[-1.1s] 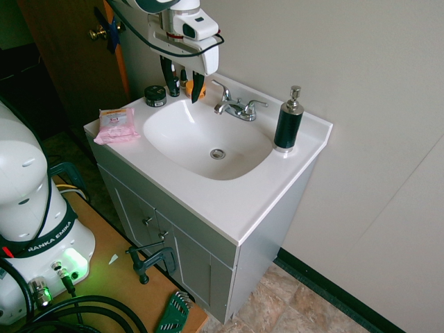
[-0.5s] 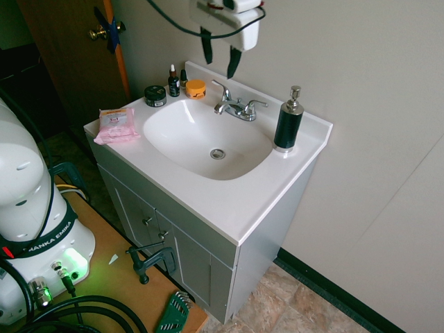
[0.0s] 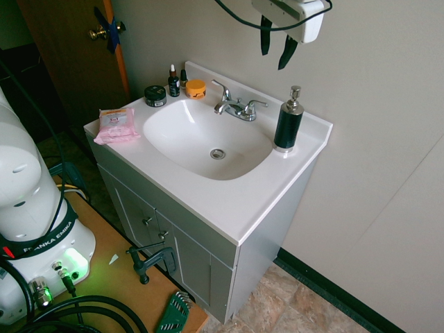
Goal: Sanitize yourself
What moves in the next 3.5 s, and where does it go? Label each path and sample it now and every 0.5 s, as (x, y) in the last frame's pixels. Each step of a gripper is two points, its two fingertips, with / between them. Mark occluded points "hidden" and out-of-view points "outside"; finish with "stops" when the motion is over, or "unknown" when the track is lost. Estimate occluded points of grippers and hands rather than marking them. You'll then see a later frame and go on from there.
gripper: (284, 68)/(267, 52) (301, 74)/(289, 62) (300, 76)/(296, 72) (296, 93)/(292, 88) (300, 84)/(300, 84) (298, 90)/(298, 90) (295, 72)/(295, 72) (245, 84)/(245, 84)

